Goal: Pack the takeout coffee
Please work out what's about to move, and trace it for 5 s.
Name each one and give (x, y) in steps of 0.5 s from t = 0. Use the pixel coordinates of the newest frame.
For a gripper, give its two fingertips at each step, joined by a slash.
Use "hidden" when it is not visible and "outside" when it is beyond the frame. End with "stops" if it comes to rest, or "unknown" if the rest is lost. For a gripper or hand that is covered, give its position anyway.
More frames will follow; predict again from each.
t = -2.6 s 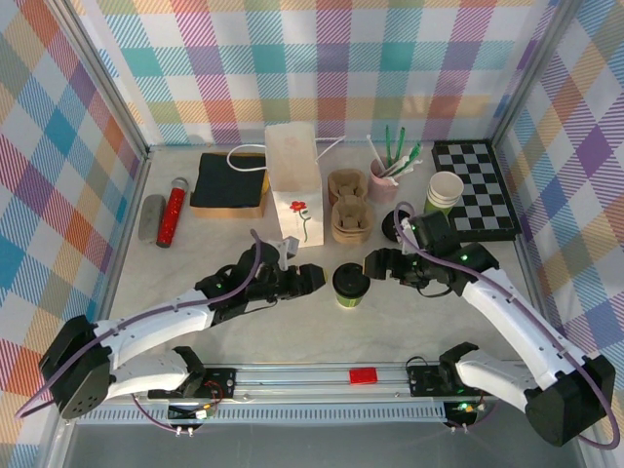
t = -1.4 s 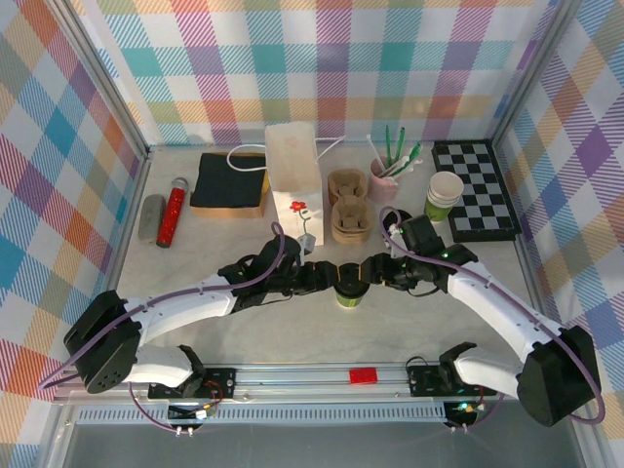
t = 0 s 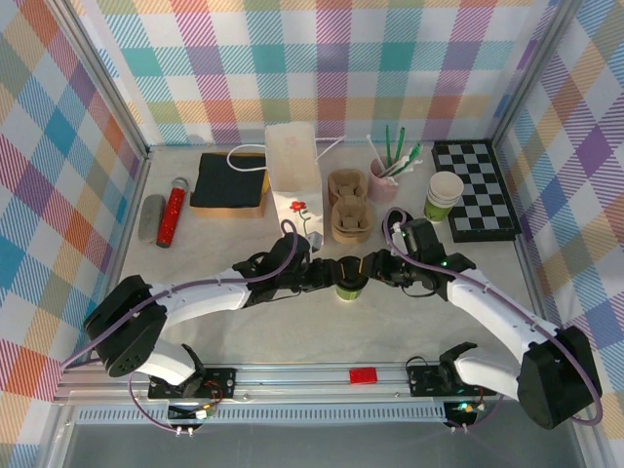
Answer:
robot's left gripper: (332, 276)/(342, 273) (334, 270)/(344, 267) (330, 269)/(343, 267) (330, 256)/(343, 253) (332, 258)/(345, 256) (333, 259)/(346, 257) (335, 260)/(347, 258) (336, 263)/(347, 261) (332, 264)/(347, 262) (328, 266)/(346, 264) (327, 266)/(346, 265)
robot's right gripper: (361, 270)/(369, 273) (365, 268)/(374, 272) (365, 269)/(379, 274) (365, 261)/(381, 266) (366, 260)/(382, 265) (365, 260)/(379, 264) (365, 262)/(378, 266) (365, 264)/(376, 268) (365, 265)/(380, 271) (366, 268)/(385, 275) (366, 272)/(385, 279)

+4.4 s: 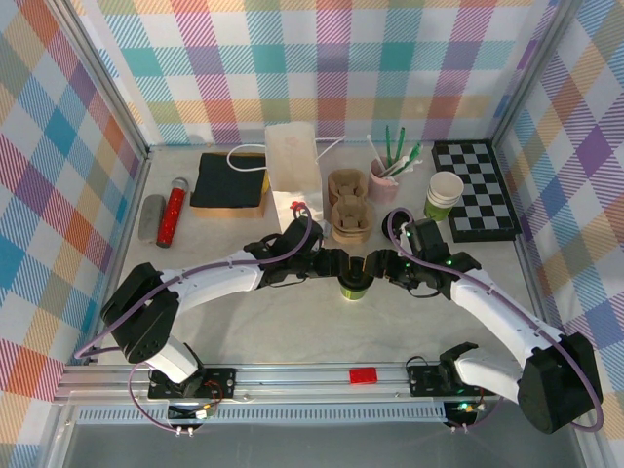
green coffee cup with black lid: (355, 278) (355, 278) (355, 278) (354, 277) (354, 275) (357, 274) (361, 273) (368, 271) (381, 271) (389, 271) (391, 271)
robot's left gripper: (329, 265)/(347, 264) (326, 264)/(344, 263) (328, 275)/(346, 274) (331, 275)/(347, 274) (332, 275)/(348, 273) (333, 274)/(348, 272) (341, 269)/(356, 267) (350, 266)/(363, 263) (364, 265)/(376, 263) (369, 265)/(388, 262) (350, 243)/(378, 239)
robot's right gripper: (366, 268)/(384, 274) (365, 270)/(385, 276) (366, 274)/(384, 281) (364, 275)/(379, 281) (365, 275)/(376, 281) (366, 272)/(380, 279) (370, 270)/(385, 278) (375, 265)/(388, 271) (390, 266)/(404, 273) (400, 258)/(422, 268) (395, 237)/(422, 240)

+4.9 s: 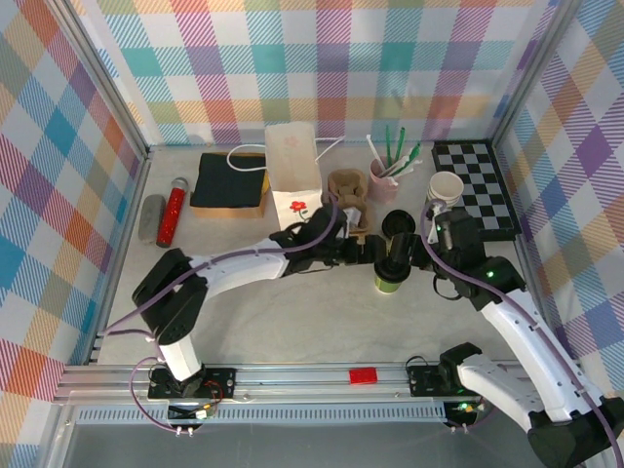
robot's left gripper: (356, 253)/(384, 250) (298, 222)/(323, 216) (249, 248)/(274, 238) (241, 250)/(266, 239) (239, 250)/(264, 238) stops
robot's right gripper: (397, 243)/(423, 248) (370, 216)/(395, 209) (344, 219)/(361, 202) (340, 224)/(353, 208) (339, 235)/(350, 220) (336, 237)/(347, 223) (340, 231)/(346, 223) (338, 228)/(339, 228) (341, 212)/(341, 212) (344, 201)/(344, 201) (344, 203)/(344, 203)

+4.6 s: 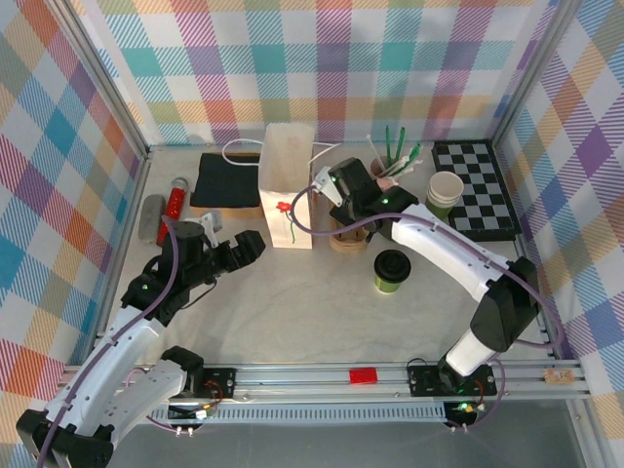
robot's left gripper: (236, 250)/(261, 239) (234, 250)/(259, 238) (234, 249)/(259, 238) (231, 250)/(256, 240) (226, 251)/(253, 241) (225, 251)/(253, 242) (222, 254)/(250, 245) (222, 255)/(250, 245) (222, 255)/(251, 246) (221, 254)/(250, 245) (218, 248)/(247, 240)
robot's right gripper: (345, 197)/(345, 197) (343, 208)/(343, 208) (337, 234)/(340, 229) (336, 228)/(347, 212) (343, 230)/(355, 198) (342, 225)/(346, 193) (344, 225)/(346, 195) (342, 224)/(343, 196) (342, 221)/(343, 199) (343, 220)/(343, 205) (342, 217)/(343, 196)

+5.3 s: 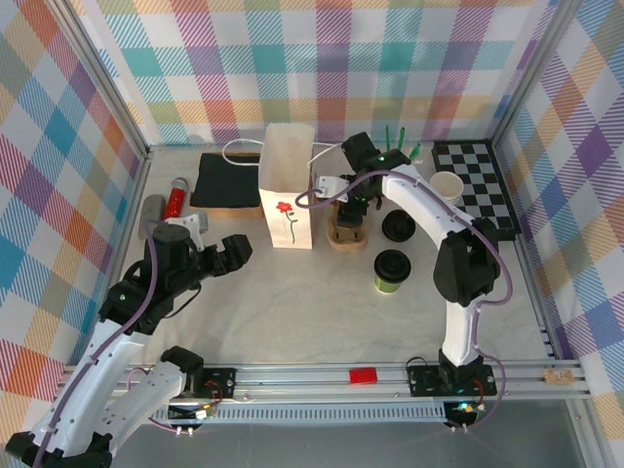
white paper bag with rose: (287, 185) (287, 185) (287, 185) (287, 185) (287, 185) (287, 185) (284, 193) (279, 207) (274, 220) (274, 236) (278, 254)
brown pulp cup carrier: (345, 210) (345, 210) (345, 209) (345, 209) (350, 210) (351, 218) (346, 219) (339, 218) (331, 216) (312, 212) (286, 206)
robot's left gripper: (216, 250)/(246, 241) (215, 249)/(245, 241) (214, 249)/(244, 241) (214, 249)/(244, 240) (213, 221)/(245, 212) (230, 177)/(262, 169) (248, 170)/(261, 168) (254, 174)/(254, 174) (243, 198)/(243, 197) (243, 233)/(244, 233) (239, 251)/(250, 249)
robot's right gripper: (341, 220)/(343, 196) (341, 224)/(343, 201) (342, 219)/(343, 206) (342, 216)/(343, 205) (351, 217)/(354, 205) (347, 224)/(350, 210) (346, 228)/(349, 214) (342, 224)/(345, 209) (327, 223)/(331, 207) (302, 212)/(307, 196) (280, 210)/(285, 196)

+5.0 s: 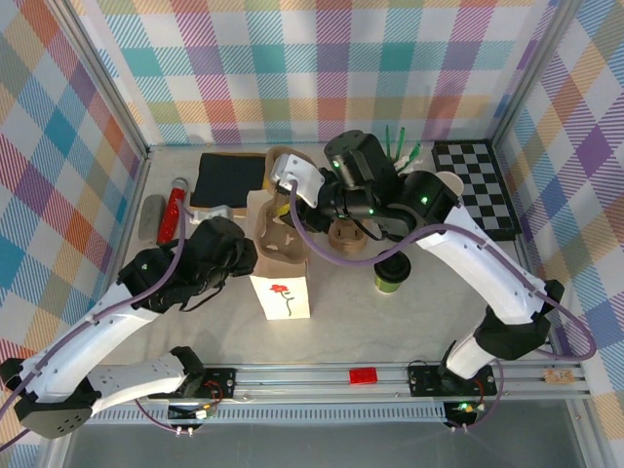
brown pulp cup carrier: (286, 206) (280, 207) (277, 216) (277, 224) (277, 227) (279, 231) (278, 238) (278, 239) (280, 244) (282, 249) (286, 257)
robot's left gripper: (239, 251)/(250, 249) (212, 245)/(240, 237) (175, 229)/(209, 215) (194, 239)/(219, 227) (202, 238)/(217, 231) (203, 236)/(216, 230) (205, 234)/(216, 229) (205, 234)/(216, 229) (206, 233)/(212, 230) stops
robot's right gripper: (280, 210)/(285, 196) (274, 212)/(278, 198) (268, 220)/(271, 208) (270, 230)/(273, 218) (272, 232)/(274, 220) (275, 236)/(277, 224) (273, 244)/(274, 232) (274, 243)/(275, 233) (278, 245)/(280, 236) (279, 253)/(280, 243) (287, 257)/(287, 248)

